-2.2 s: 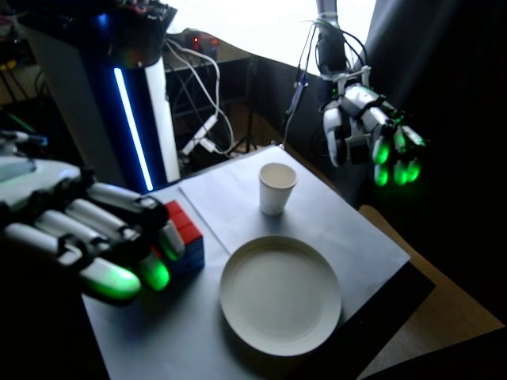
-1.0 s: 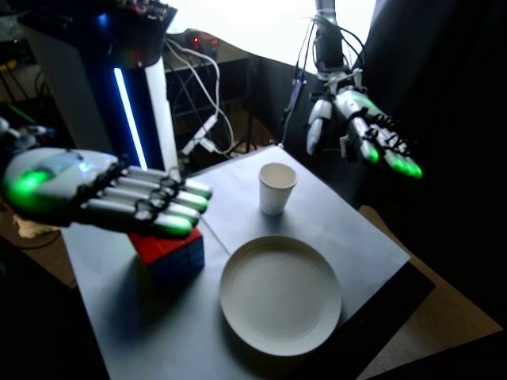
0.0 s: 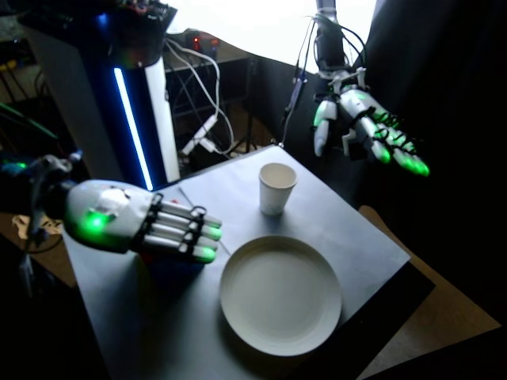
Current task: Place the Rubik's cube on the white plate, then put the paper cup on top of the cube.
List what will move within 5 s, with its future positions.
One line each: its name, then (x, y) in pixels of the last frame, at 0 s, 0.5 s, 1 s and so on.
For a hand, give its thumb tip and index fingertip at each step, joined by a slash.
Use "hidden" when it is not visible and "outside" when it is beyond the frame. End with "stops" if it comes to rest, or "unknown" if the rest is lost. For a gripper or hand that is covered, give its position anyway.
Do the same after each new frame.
Rubik's cube: (167, 245) (167, 245) (166, 246) (158, 253) (162, 250) (176, 243) (221, 256) (267, 268) (287, 276) (291, 287) (293, 291)
left robot hand: (151, 218)/(221, 224) (150, 221)/(215, 228) (148, 224)/(207, 232) (144, 226)/(194, 235) (147, 222)/(201, 231) (160, 208)/(220, 216) (205, 216)/(268, 220) (252, 232)/(314, 238) (274, 242)/(334, 249) (280, 245)/(350, 249) (258, 236)/(337, 238)
right robot hand: (319, 155)/(386, 161) (322, 158)/(387, 162) (325, 160)/(388, 163) (327, 162)/(389, 164) (328, 161)/(388, 162) (330, 163)/(388, 163) (331, 163)/(387, 164) (337, 164)/(394, 164) (342, 165)/(397, 163) (343, 165)/(400, 161) (338, 165)/(398, 160)

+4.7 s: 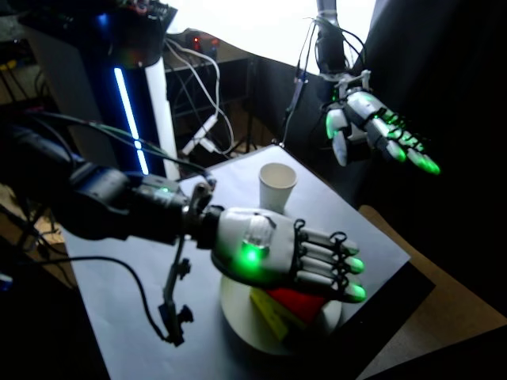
left robot hand: (281, 245)/(359, 248) (243, 230)/(323, 231) (205, 215)/(287, 214) (174, 213)/(254, 215) (152, 231)/(225, 243) (131, 249)/(196, 270) stops
right robot hand: (343, 165)/(402, 160) (335, 164)/(396, 161) (327, 162)/(391, 162) (310, 160)/(371, 166) (281, 157)/(328, 176) (252, 154)/(286, 185) (256, 164)/(281, 195) (260, 174)/(276, 204) (261, 174)/(276, 202) (263, 173)/(276, 199) (264, 173)/(277, 197)

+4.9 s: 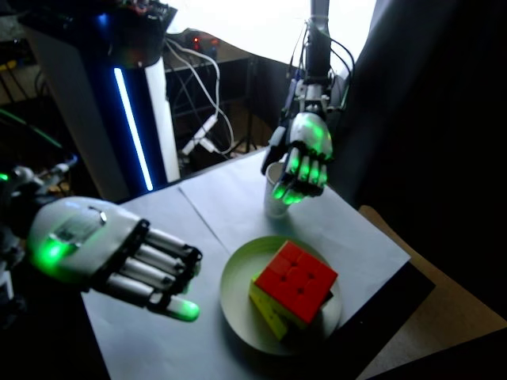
white paper cup: (281, 189) (283, 189) (284, 187) (286, 181) (300, 181) (317, 201) (321, 231) (322, 243) (322, 251) (322, 259) (322, 260)
left robot hand: (132, 252)/(196, 272) (134, 252)/(199, 271) (135, 253)/(200, 271) (135, 253)/(200, 271) (138, 252)/(202, 271) (144, 252)/(204, 272) (146, 252)/(203, 272) (146, 252)/(203, 272) (146, 253)/(203, 273) (145, 253)/(203, 273) (134, 238)/(194, 256)
right robot hand: (264, 173)/(276, 197) (266, 173)/(277, 195) (266, 172)/(277, 191) (267, 167)/(279, 178) (278, 167)/(297, 171) (293, 186)/(316, 196) (294, 215)/(319, 234) (290, 225)/(326, 254) (285, 229)/(333, 269) (279, 234)/(340, 285) (286, 203)/(356, 247)

